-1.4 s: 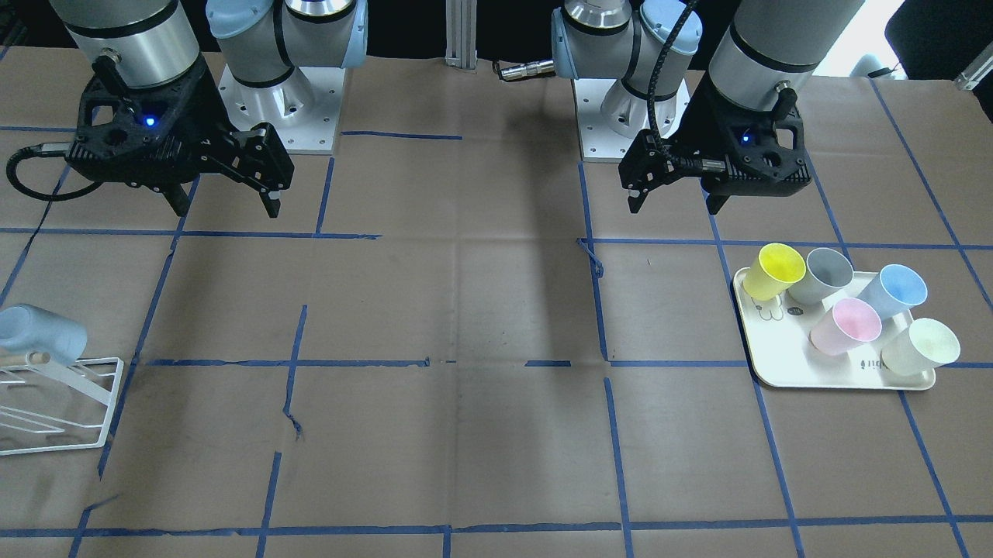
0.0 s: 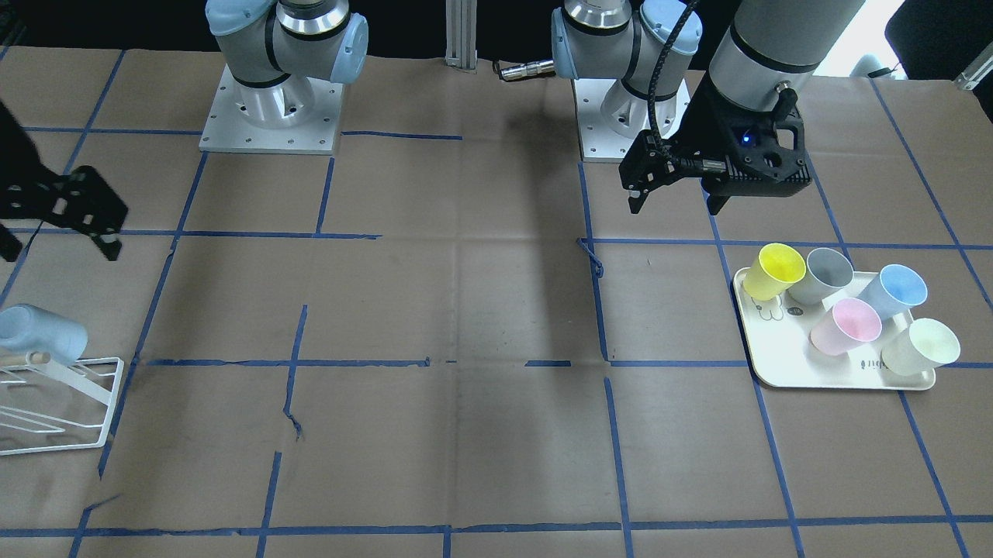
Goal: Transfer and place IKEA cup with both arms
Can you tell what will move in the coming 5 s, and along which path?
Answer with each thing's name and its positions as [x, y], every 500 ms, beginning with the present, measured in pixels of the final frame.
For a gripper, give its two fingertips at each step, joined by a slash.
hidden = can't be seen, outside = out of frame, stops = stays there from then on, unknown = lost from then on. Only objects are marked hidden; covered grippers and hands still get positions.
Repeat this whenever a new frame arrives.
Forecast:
light blue cup: [40, 332] [40, 332] [40, 332] [40, 332] [42, 335] [39, 336] [35, 336] [33, 329] [50, 270] [68, 212] [231, 181]
robot's right gripper: [115, 251]/[24, 251] outside [18, 293]/outside [62, 312]/outside [68, 317]/outside [57, 330]/outside [52, 331]/[2, 335] [34, 330]/outside outside [59, 198]/[18, 217] [222, 156]/[207, 193]

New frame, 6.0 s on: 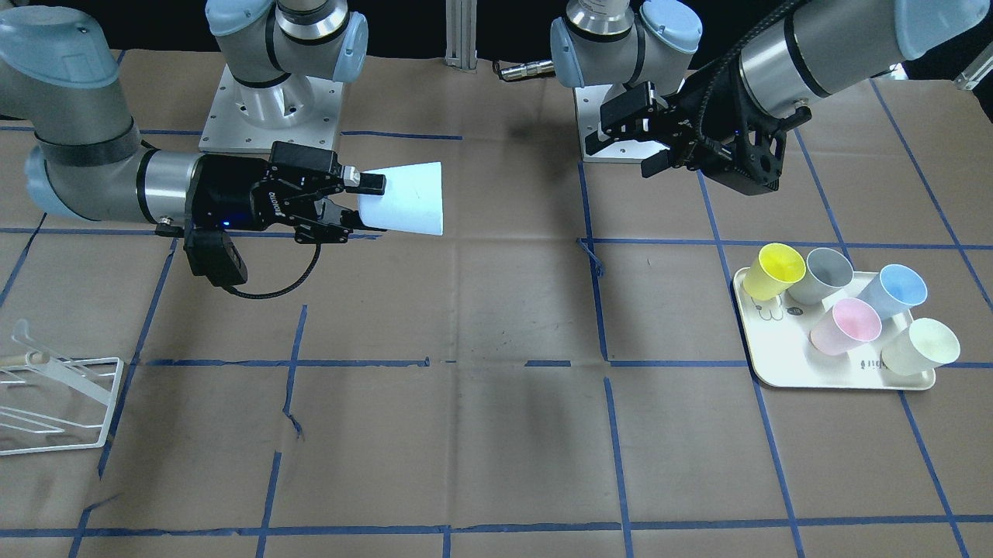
light blue cup: [402, 198] [430, 186] [458, 174] [473, 167] [473, 167] [473, 167] [474, 165] [476, 161] [473, 156] [470, 152] [524, 178]
robot's left gripper: [643, 170]/[592, 148] [636, 163]/[612, 121] [615, 180]/[618, 125] [554, 171]/[558, 110] [524, 161]/[526, 101] [508, 159]/[508, 107] [497, 138]/[497, 128] [497, 131]/[497, 128] [497, 131]/[497, 129] [497, 126]/[497, 124] [500, 116]/[500, 114]
robot's right gripper: [389, 183]/[392, 216] [436, 162]/[435, 196] [455, 156]/[453, 190] [457, 156]/[455, 191] [457, 156]/[455, 190] [457, 156]/[455, 191] [457, 155]/[455, 190] [455, 157]/[454, 192] [444, 143]/[443, 193] [417, 141]/[418, 190] [356, 150]/[354, 199]

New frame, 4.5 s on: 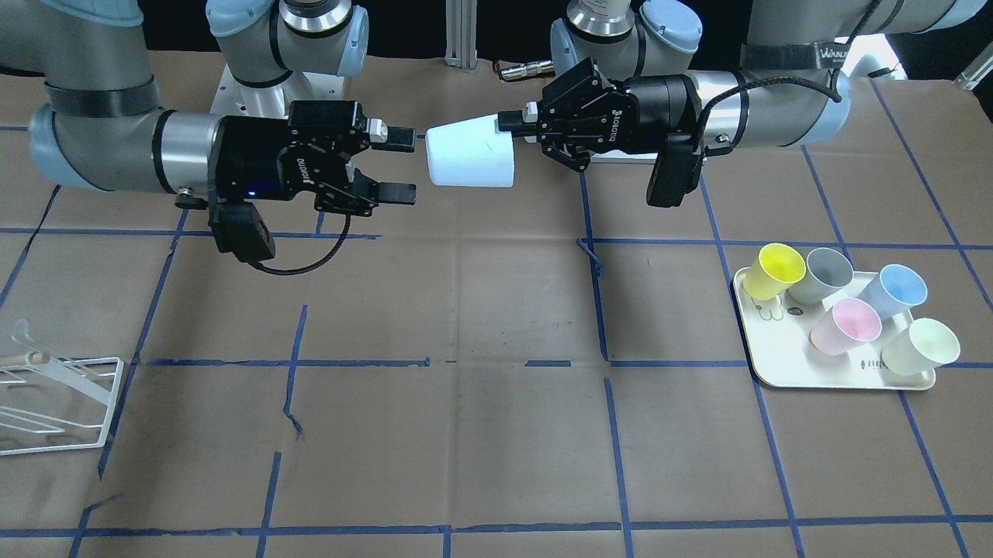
light blue cup: [470, 152] [526, 179] [583, 205] [639, 233] [700, 264] [761, 296] [807, 322] [798, 327] [793, 328] stops
robot's left gripper: [498, 125]/[498, 124] [501, 116]/[501, 114] [534, 140]/[533, 138] [640, 210]/[639, 209] [752, 277]/[750, 277] [797, 306]/[795, 306] [792, 316]/[790, 317] [786, 322]/[784, 322] [789, 324]/[778, 325] [815, 304]/[762, 307] [765, 255]/[699, 251]
robot's right gripper: [414, 142]/[415, 190] [354, 150]/[351, 199] [287, 196]/[248, 226] [235, 215]/[162, 230] [257, 221]/[169, 217] [243, 229]/[158, 221] [236, 226]/[152, 219] [248, 222]/[161, 215] stops

